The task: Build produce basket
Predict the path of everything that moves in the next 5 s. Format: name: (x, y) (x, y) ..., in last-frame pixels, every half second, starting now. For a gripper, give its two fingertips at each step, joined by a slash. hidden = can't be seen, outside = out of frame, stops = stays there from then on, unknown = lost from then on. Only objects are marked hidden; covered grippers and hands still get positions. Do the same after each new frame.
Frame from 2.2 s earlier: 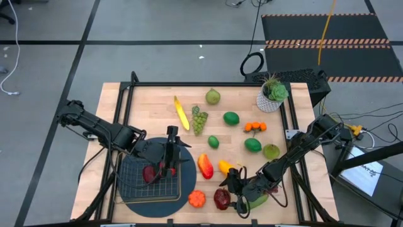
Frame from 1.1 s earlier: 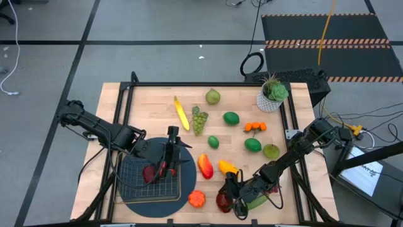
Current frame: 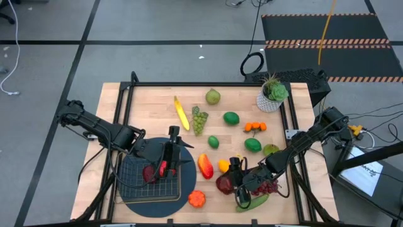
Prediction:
dark red apple: (226, 184) (228, 187) (228, 188) (228, 188) (228, 187) (227, 185) (230, 174) (237, 151) (240, 138) (242, 136) (238, 146)
robot's left gripper: (194, 148)/(192, 160) (194, 148)/(192, 160) (194, 148)/(192, 160) (194, 148)/(192, 160) (194, 148)/(192, 160) (195, 148)/(193, 160) (195, 148)/(193, 160) (195, 148)/(193, 160) (197, 147)/(196, 159) (208, 141)/(208, 154) (208, 142)/(208, 156)
robot's right gripper: (224, 190)/(222, 177) (231, 204)/(229, 189) (233, 209)/(232, 191) (232, 201)/(234, 183) (227, 194)/(231, 177) (228, 192)/(231, 180) (227, 178)/(229, 163) (244, 151)/(246, 134) (242, 148)/(246, 131) (246, 143)/(250, 127) (242, 157)/(244, 139)

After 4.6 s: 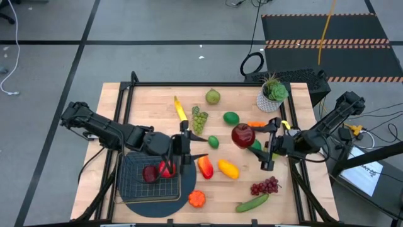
dark red apple: (243, 136) (237, 149) (235, 150) (230, 153) (227, 149) (225, 153) (225, 158) (224, 162) (221, 162) (221, 162) (213, 162)
robot's left gripper: (208, 141)/(208, 154) (208, 142)/(208, 158) (209, 135)/(210, 155) (204, 156)/(202, 172) (205, 153)/(204, 171) (207, 145)/(209, 166) (217, 151)/(219, 173) (219, 152)/(220, 174) (220, 151)/(221, 172) (219, 153)/(220, 172) (213, 152)/(213, 172)
robot's right gripper: (246, 146)/(249, 129) (240, 160)/(243, 142) (238, 161)/(240, 143) (234, 164)/(236, 146) (230, 157)/(232, 140) (228, 157)/(230, 141) (229, 167)/(229, 149) (228, 171)/(227, 154) (226, 171)/(225, 153) (226, 171)/(225, 152) (229, 170)/(227, 150)

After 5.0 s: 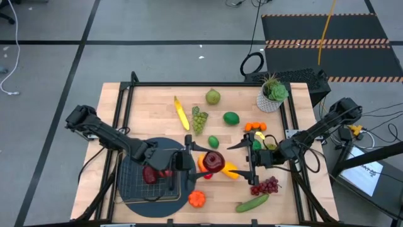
dark red apple: (213, 162) (202, 167) (199, 170) (199, 169) (197, 172) (186, 173) (169, 176) (166, 181) (167, 183) (168, 183) (167, 187)
robot's left gripper: (213, 152)/(213, 172) (202, 159)/(200, 177) (201, 162)/(198, 179) (201, 162)/(198, 180) (200, 161)/(199, 181) (186, 161)/(186, 180) (168, 167)/(169, 185) (166, 172)/(167, 189) stops
robot's right gripper: (229, 170)/(227, 150) (229, 172)/(226, 151) (229, 172)/(226, 151) (229, 172)/(226, 151) (228, 172)/(226, 151) (223, 160)/(224, 140) (221, 153)/(223, 133) stops

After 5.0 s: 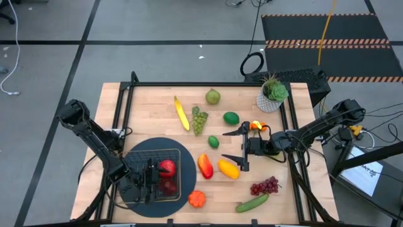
robot's left gripper: (169, 172)/(169, 191) (170, 161)/(169, 182) (170, 147)/(170, 168) (170, 147)/(170, 168) (172, 146)/(173, 162) stops
robot's right gripper: (221, 154)/(222, 135) (222, 157)/(222, 137) (222, 157)/(222, 137) (221, 154)/(222, 136) (216, 156)/(218, 140) (206, 166)/(209, 149) (204, 168)/(210, 152) (219, 166)/(224, 151) (216, 169)/(220, 154) (209, 171)/(214, 157) (206, 169)/(213, 157)

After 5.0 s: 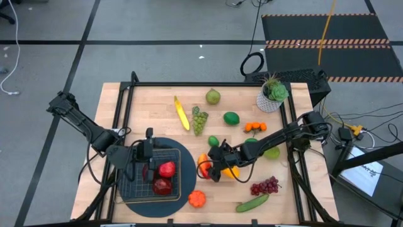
red-orange mango: (205, 166) (204, 163) (203, 161) (204, 162) (207, 161) (212, 158) (213, 156) stops
robot's right gripper: (206, 169)/(213, 157) (203, 170)/(210, 158) (204, 168)/(208, 158) (204, 168)/(208, 159) (208, 169)/(210, 157) (214, 167)/(216, 153) (212, 165)/(214, 151) (214, 161)/(216, 147) (215, 157)/(217, 143) (215, 163)/(216, 148) (214, 163)/(216, 150)

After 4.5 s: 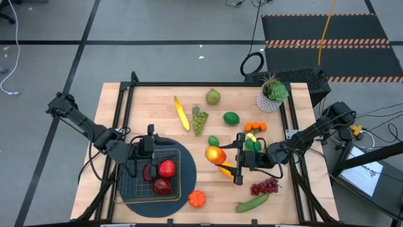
robot's left gripper: (176, 144)/(177, 156) (176, 144)/(177, 156) (176, 144)/(177, 156) (176, 144)/(177, 156) (176, 144)/(177, 156) (176, 144)/(177, 156) (176, 144)/(177, 156) (176, 144)/(177, 156) (176, 144)/(177, 156) (185, 155)/(184, 169) (201, 151)/(202, 173)

